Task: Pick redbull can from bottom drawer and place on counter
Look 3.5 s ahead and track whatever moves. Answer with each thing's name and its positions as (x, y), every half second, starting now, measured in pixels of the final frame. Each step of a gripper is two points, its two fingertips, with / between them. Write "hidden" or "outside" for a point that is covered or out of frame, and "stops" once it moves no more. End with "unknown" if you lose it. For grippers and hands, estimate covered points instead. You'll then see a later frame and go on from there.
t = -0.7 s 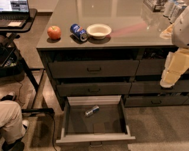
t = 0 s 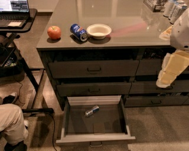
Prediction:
robot gripper with yellow fingers: (162, 86)/(158, 83) (135, 92)/(132, 89) (118, 92)/(115, 90) (107, 92)/(105, 90) (100, 96)/(98, 94) (90, 104)/(88, 102) (80, 114)/(78, 112) (76, 119)/(74, 117)

